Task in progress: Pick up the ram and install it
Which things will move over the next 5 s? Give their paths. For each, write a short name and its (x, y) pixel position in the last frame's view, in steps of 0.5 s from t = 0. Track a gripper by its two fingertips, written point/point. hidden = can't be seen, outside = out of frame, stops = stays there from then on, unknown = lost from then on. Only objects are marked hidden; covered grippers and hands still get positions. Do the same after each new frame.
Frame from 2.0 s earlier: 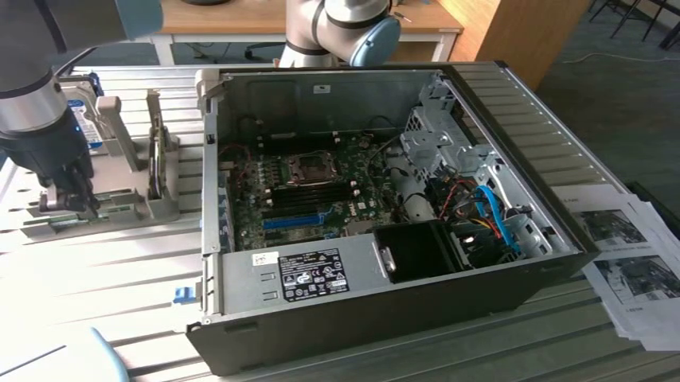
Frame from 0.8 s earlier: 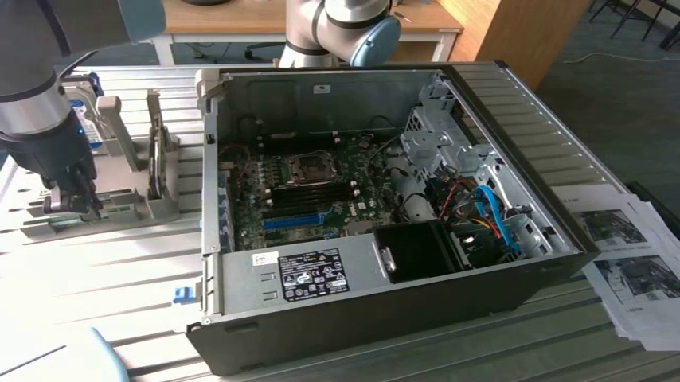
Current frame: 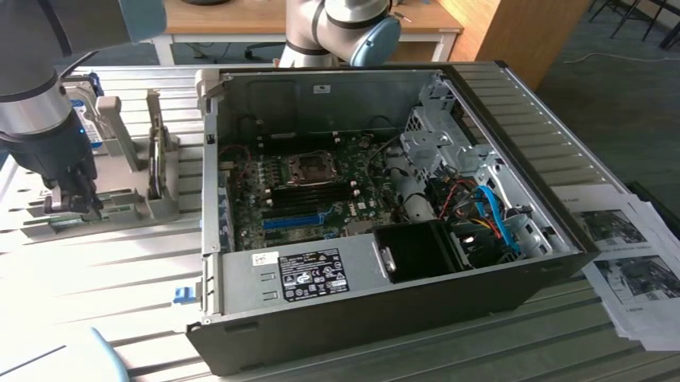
black robot gripper: (90, 221)/(95, 210) (91, 219)/(94, 212) (91, 218)/(94, 213) (91, 218)/(94, 213) (91, 218)/(94, 213) (91, 218)/(94, 213) (90, 216)/(93, 212) (89, 215)/(91, 211) (88, 213)/(90, 209) (87, 210)/(89, 206) (85, 207)/(87, 203)

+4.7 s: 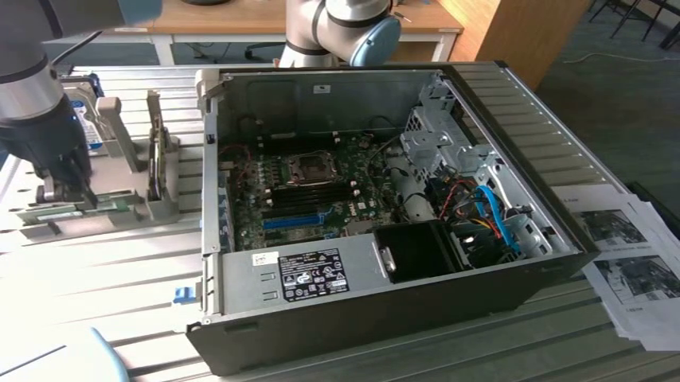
green RAM stick: (72, 210) (70, 207) (68, 205) (66, 202) (64, 199) (63, 197) (61, 194) (59, 192) (57, 189) (55, 186) (53, 183)
black robot gripper: (86, 209)/(88, 205) (84, 206)/(86, 202) (82, 204)/(84, 199) (80, 201)/(82, 197) (78, 198)/(80, 193) (76, 195)/(78, 190) (74, 192)/(76, 188) (73, 190)/(75, 186) (71, 187)/(73, 183) (69, 185)/(71, 180) (67, 181)/(69, 177)

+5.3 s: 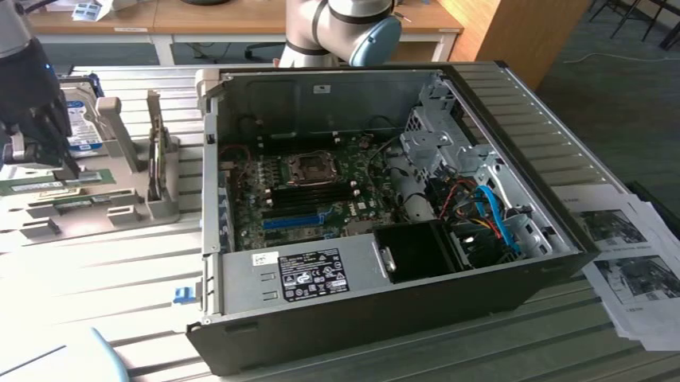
green RAM stick: (52, 181) (50, 178) (48, 175) (46, 171) (44, 168) (42, 165) (40, 161) (38, 157) (36, 154) (34, 151) (32, 148)
black robot gripper: (66, 179)/(68, 175) (64, 176)/(66, 172) (62, 173)/(64, 168) (59, 169)/(61, 165) (57, 166)/(59, 161) (54, 161)/(57, 157) (52, 157)/(54, 152) (49, 153)/(52, 148) (48, 149)/(50, 145) (46, 147)/(48, 142) (44, 144)/(46, 140)

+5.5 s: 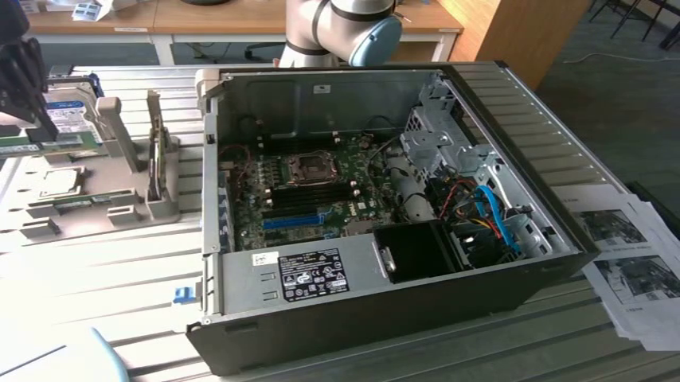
green RAM stick: (31, 145) (29, 142) (26, 138) (24, 134) (21, 131) (19, 127) (17, 123) (15, 119) (14, 116) stops
black robot gripper: (42, 141)/(45, 137) (40, 138)/(42, 134) (38, 134)/(40, 130) (36, 130)/(38, 126) (33, 126)/(35, 122) (30, 122)/(33, 118) (28, 118)/(30, 114) (25, 115)/(28, 110) (24, 112)/(26, 108) (23, 109)/(25, 105) (21, 107)/(23, 102)

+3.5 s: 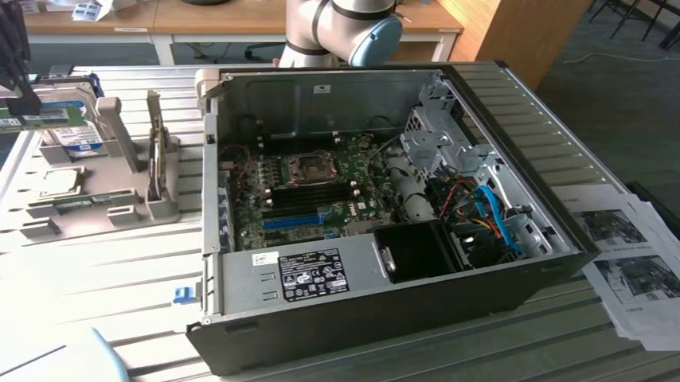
green RAM stick: (15, 119) (14, 116) (12, 114) (11, 112) (10, 109) (14, 108) (22, 108) (30, 107) (40, 107) (51, 107) (64, 107)
black robot gripper: (25, 115)/(28, 110) (24, 112)/(26, 108) (23, 109)/(25, 105) (21, 107)/(23, 102) (20, 104)/(22, 100) (24, 103)/(26, 98) (32, 102)/(34, 98) (40, 102)/(42, 98) (52, 102)/(54, 98) (64, 102)/(66, 98) (78, 101)/(81, 97)

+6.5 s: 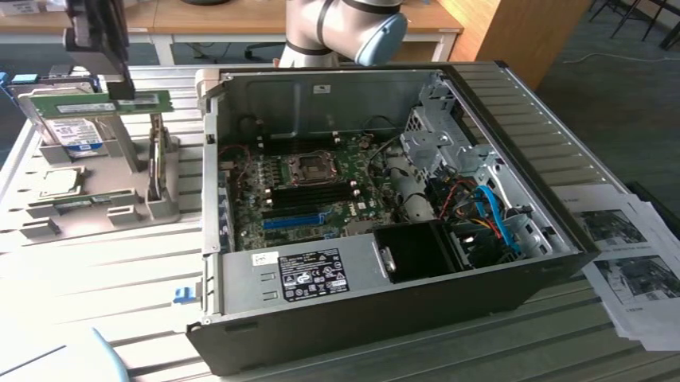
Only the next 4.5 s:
green RAM stick: (103, 105) (116, 104) (129, 103) (142, 103) (155, 102) (170, 102) (183, 101) (197, 101) (207, 100) (217, 100)
black robot gripper: (122, 100)/(123, 95) (135, 99)/(136, 94) (149, 99)/(150, 94) (162, 98)/(163, 94) (175, 98)/(176, 93) (189, 97)/(190, 93) (202, 96)/(203, 92) (216, 95)/(216, 92) (226, 95)/(226, 92) (236, 95)/(236, 91)

